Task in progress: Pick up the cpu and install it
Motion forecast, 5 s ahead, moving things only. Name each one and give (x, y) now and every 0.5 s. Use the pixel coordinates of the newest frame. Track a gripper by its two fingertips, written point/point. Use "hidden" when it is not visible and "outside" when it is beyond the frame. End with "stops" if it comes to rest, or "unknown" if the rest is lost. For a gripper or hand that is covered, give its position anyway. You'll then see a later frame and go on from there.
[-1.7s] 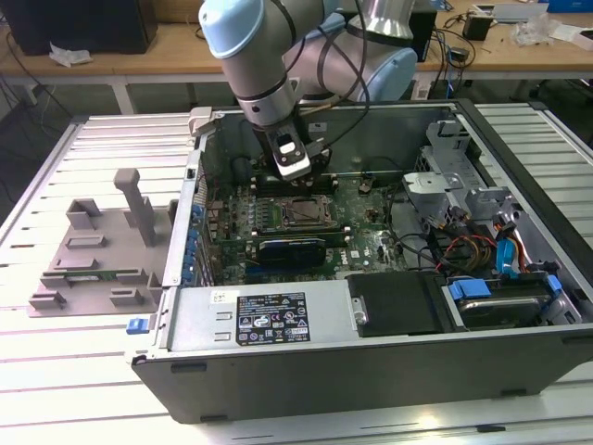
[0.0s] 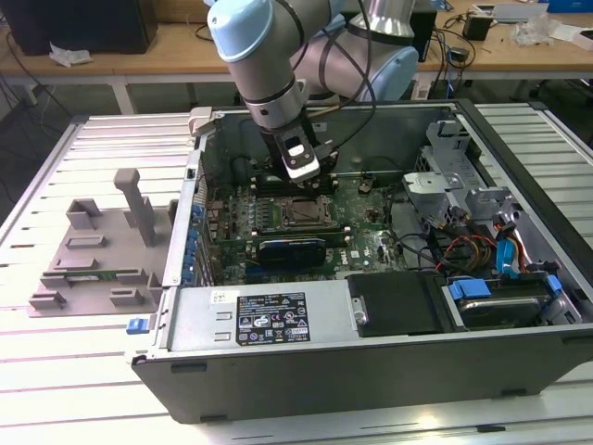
gripper: (315, 196)/(314, 196) (316, 196)/(316, 196) (317, 196)/(317, 196) (318, 194)/(317, 194) (318, 186)/(318, 186) (319, 175)/(319, 175) (319, 173)/(319, 174) (310, 179)/(309, 179) (301, 183)/(301, 183) (295, 185)/(295, 185) (299, 188)/(299, 188)

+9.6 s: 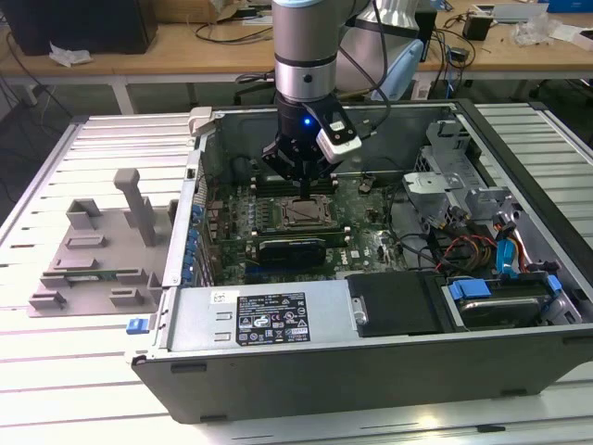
gripper: (306, 196)/(305, 196) (306, 195)/(305, 195) (306, 197)/(305, 197) (306, 200)/(306, 200) (306, 203)/(306, 203) (307, 209)/(307, 209) (306, 216)/(305, 216) (304, 216)/(304, 216) (303, 217)/(303, 217) stops

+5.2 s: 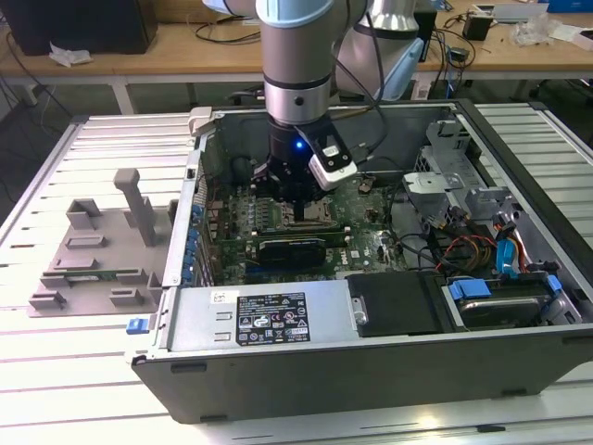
gripper: (299, 218)/(298, 218) (296, 219)/(296, 219) (293, 220)/(293, 220) (291, 222)/(291, 222) (287, 224)/(286, 224) stops

